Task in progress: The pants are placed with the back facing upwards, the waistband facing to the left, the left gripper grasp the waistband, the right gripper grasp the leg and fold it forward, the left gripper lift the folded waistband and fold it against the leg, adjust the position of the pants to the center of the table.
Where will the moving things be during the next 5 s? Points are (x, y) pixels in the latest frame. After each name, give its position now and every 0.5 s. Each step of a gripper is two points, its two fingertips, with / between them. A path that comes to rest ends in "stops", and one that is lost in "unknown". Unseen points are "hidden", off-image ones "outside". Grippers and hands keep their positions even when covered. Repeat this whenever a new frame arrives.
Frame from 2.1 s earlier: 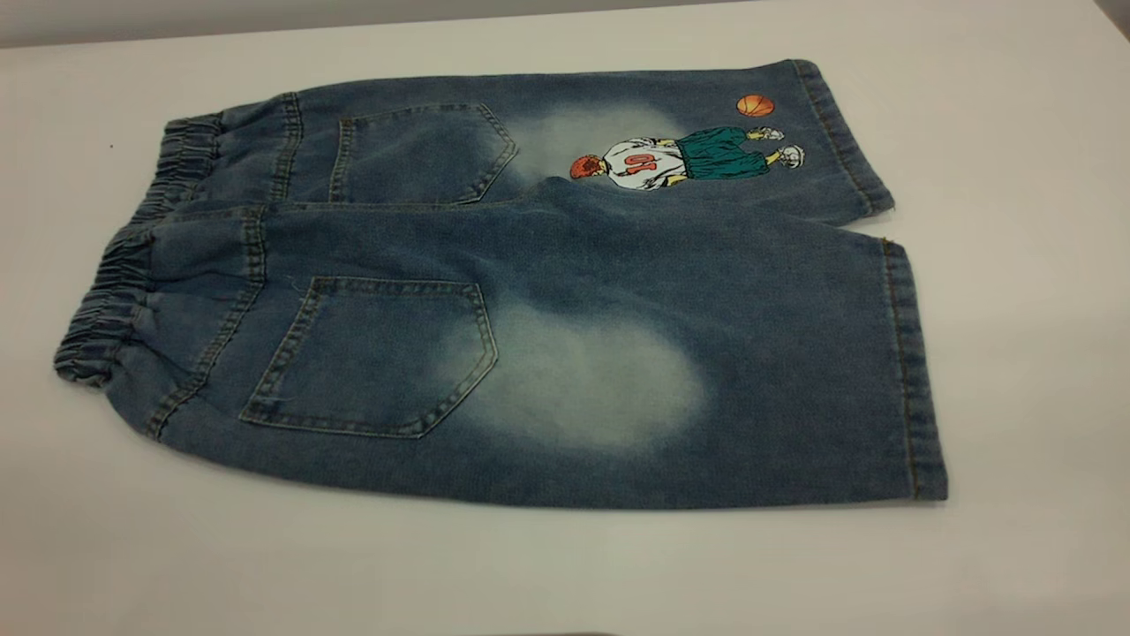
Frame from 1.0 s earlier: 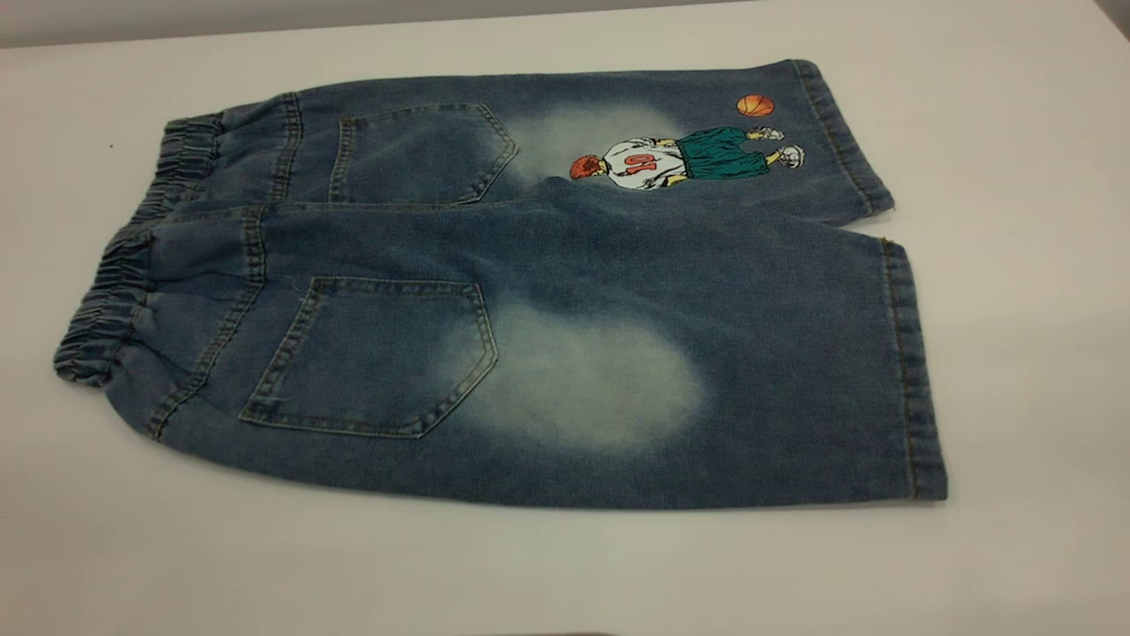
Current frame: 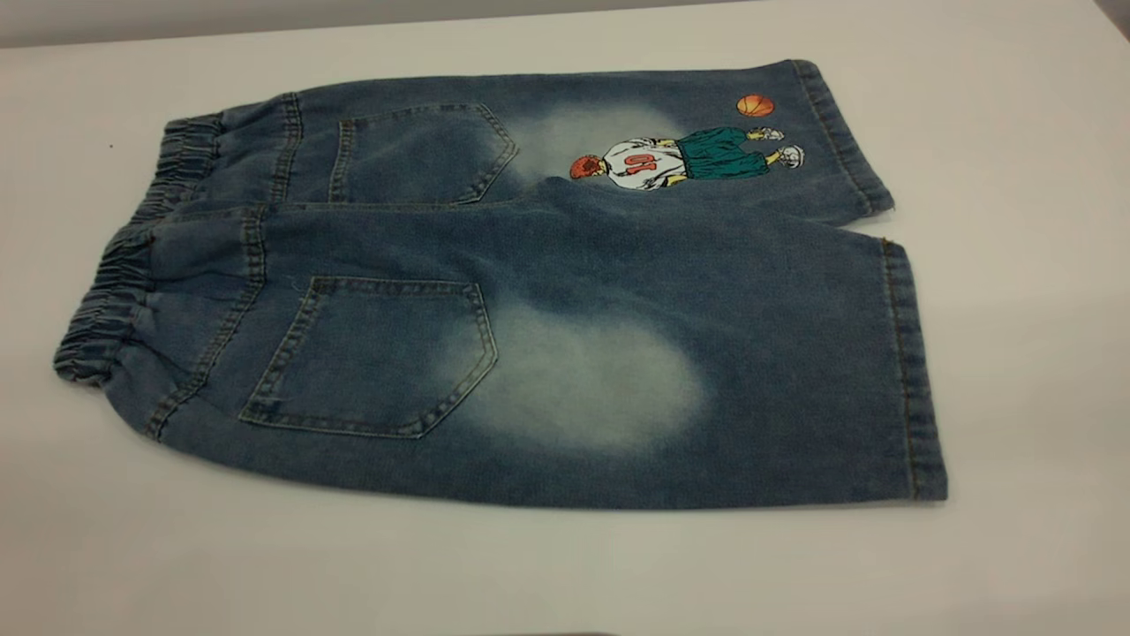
left gripper: outside outside outside outside outside (115, 376)/(101, 359) (108, 359)/(97, 355) (122, 319)/(112, 318) (131, 302)/(120, 304) stops
right gripper: outside outside outside outside outside outside outside outside (997, 212)/(1105, 138) (877, 450)/(991, 366) (867, 534)/(955, 464)

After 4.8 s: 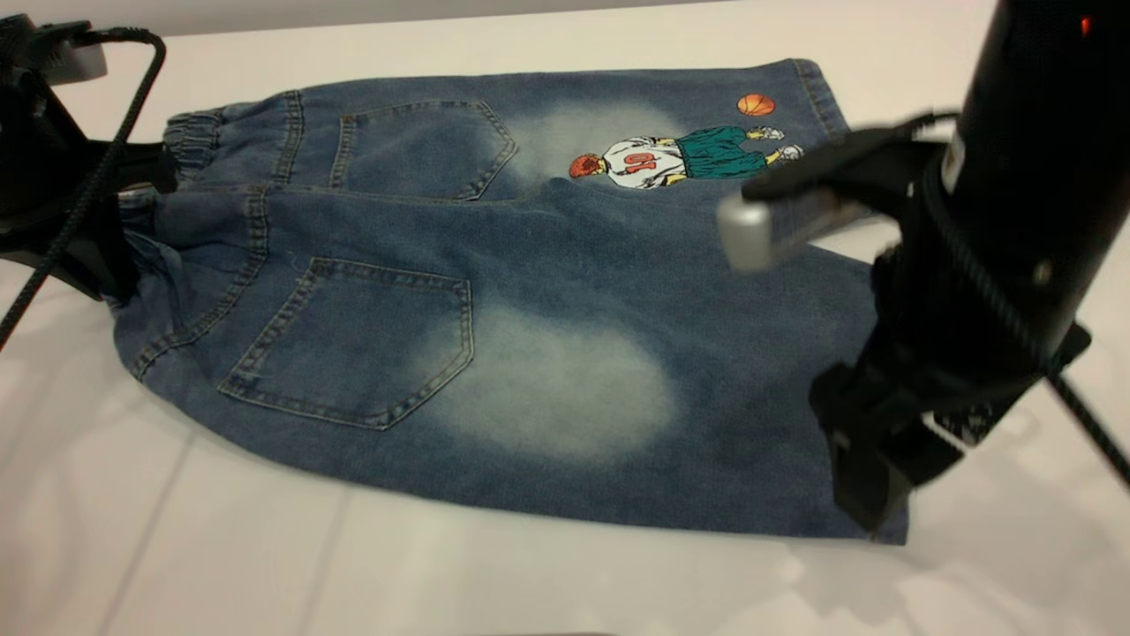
blue denim shorts: (521, 295) (521, 295) (521, 295) (518, 292) (517, 274) (524, 209) (529, 153) (521, 132) (516, 120) (513, 122) (508, 134)
left gripper: (131, 300)/(120, 302) (131, 300)/(120, 302) (131, 300)/(120, 302) (133, 301)/(122, 303) (137, 282)/(127, 285) (151, 200)/(140, 206) (171, 117)/(160, 126) (179, 59)/(169, 70) (168, 61)/(158, 71) (180, 84)/(160, 91) (199, 78)/(158, 80)
right gripper: (869, 528)/(968, 445) (865, 544)/(937, 493) (844, 599)/(878, 542) (820, 568)/(842, 533) (814, 493)/(828, 477) (864, 279)/(878, 270) (893, 97)/(908, 93) (877, 51)/(891, 46) (872, 45)/(886, 39) (858, 59)/(885, 53) (847, 83)/(901, 76)

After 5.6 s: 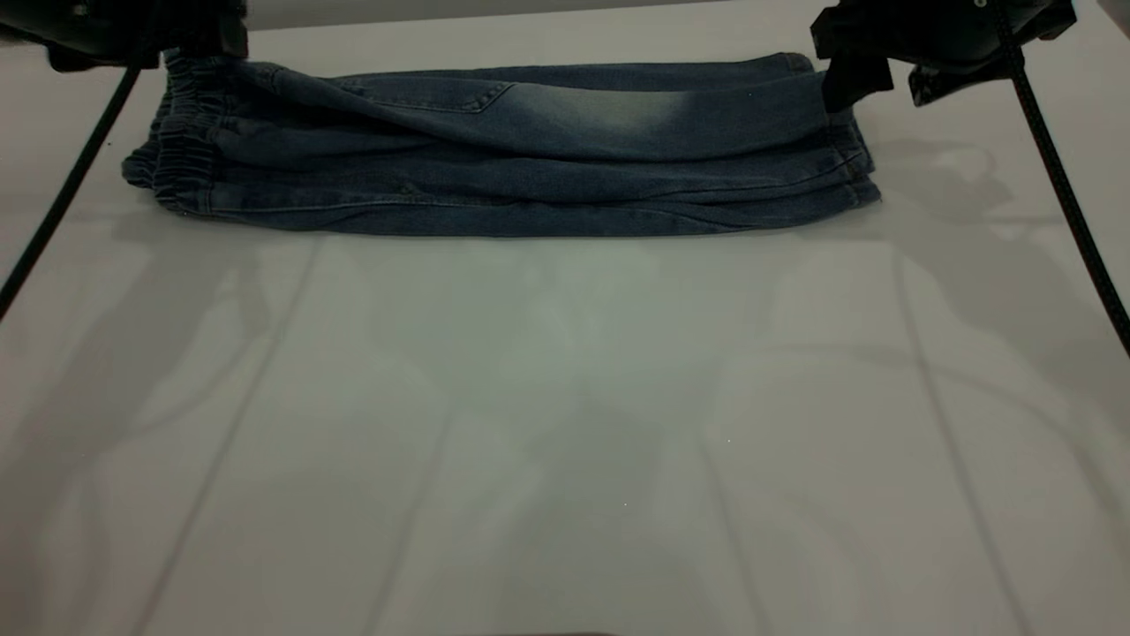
left gripper: (221, 71)/(155, 67) (162, 107)/(78, 101) (104, 143)/(0, 134) (111, 140)/(8, 131) (113, 136)/(11, 127) (113, 136)/(11, 127) (115, 136)/(12, 127) (117, 136)/(15, 128) (123, 139)/(22, 133) (134, 147)/(37, 142) (145, 156)/(52, 151)
right gripper: (833, 111)/(920, 102) (723, 118)/(809, 103) (613, 125)/(697, 104) (475, 175)/(551, 160) (415, 184)/(489, 173) (420, 143)/(481, 143) (355, 85)/(427, 99) (390, 148)/(462, 152) (425, 185)/(496, 182) (460, 183)/(529, 176) (495, 181)/(563, 171)

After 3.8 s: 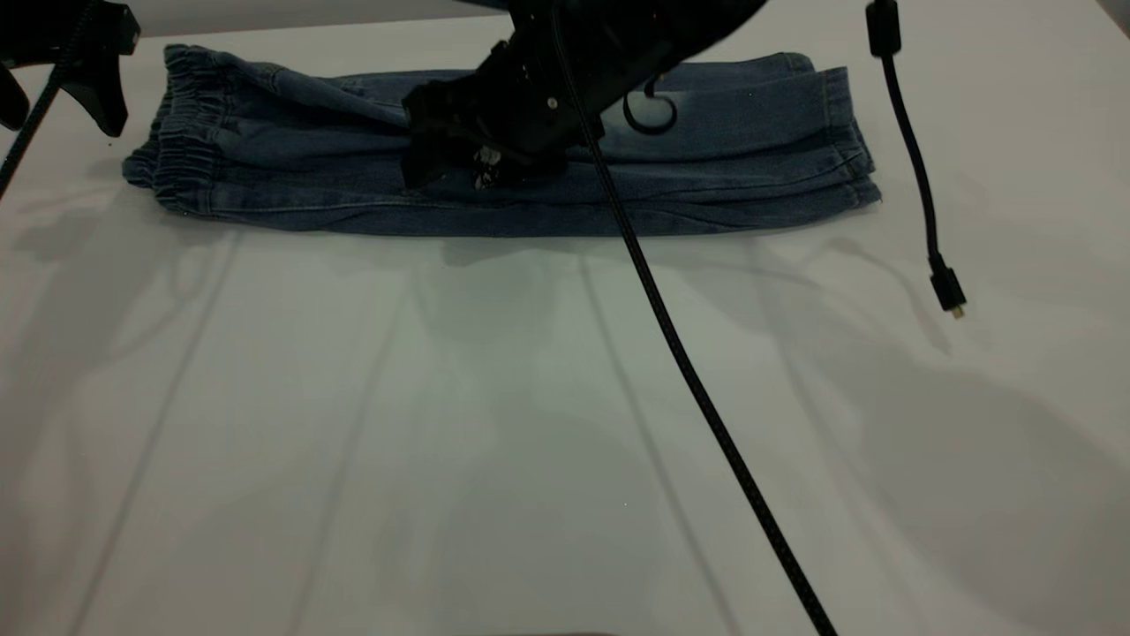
blue denim shorts: (501, 148) (499, 144) (497, 139) (494, 134) (494, 134) (494, 134) (496, 135) (491, 130) (472, 122) (490, 134) (537, 138)
left gripper: (118, 136)/(16, 129) (129, 144)/(31, 138) (140, 152)/(46, 148) (151, 160)/(61, 157) (172, 152)/(86, 151) (194, 142)/(110, 145) (213, 141)/(152, 145) (210, 119)/(194, 121) (177, 39)/(161, 42) outside outside
right gripper: (411, 186)/(482, 184) (446, 184)/(516, 179) (481, 182)/(549, 173) (516, 180)/(583, 168) (518, 164)/(585, 151) (519, 147)/(586, 134) (518, 135)/(586, 121) (512, 143)/(580, 130) (471, 174)/(538, 164) (428, 131)/(499, 123) (489, 32)/(563, 21)

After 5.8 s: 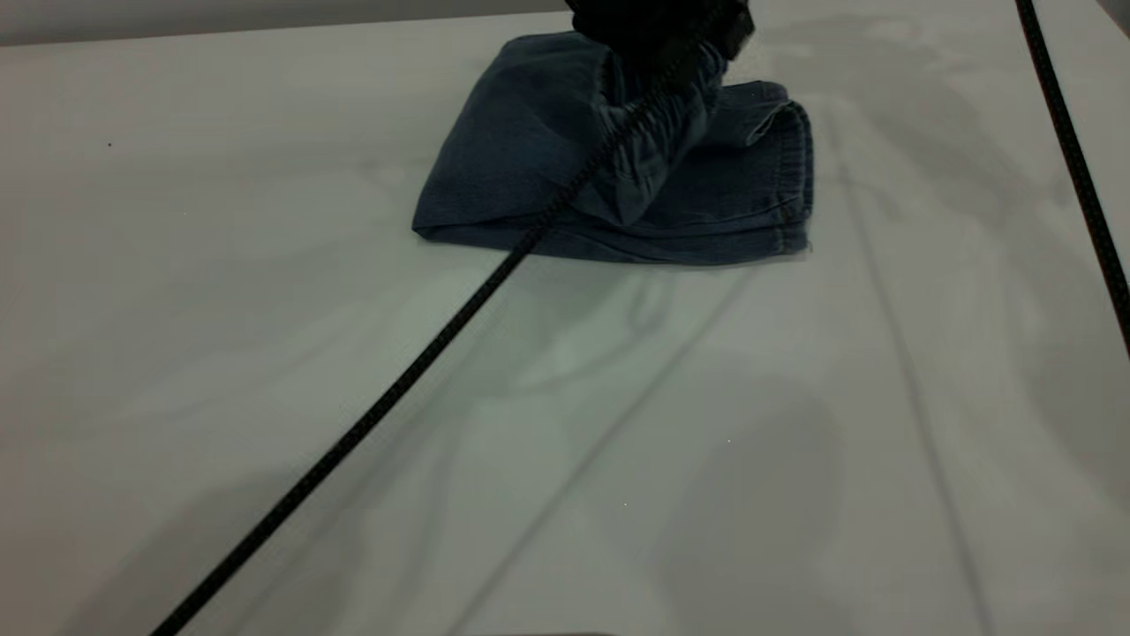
blue denim shorts: (613, 159) (625, 157) (625, 157) (625, 160) (613, 172) (591, 193) (569, 214) stops
left gripper: (667, 83)/(653, 79) (700, 54)/(626, 20) (561, 79)/(574, 39) (609, 164)/(607, 142) outside outside outside outside outside outside outside

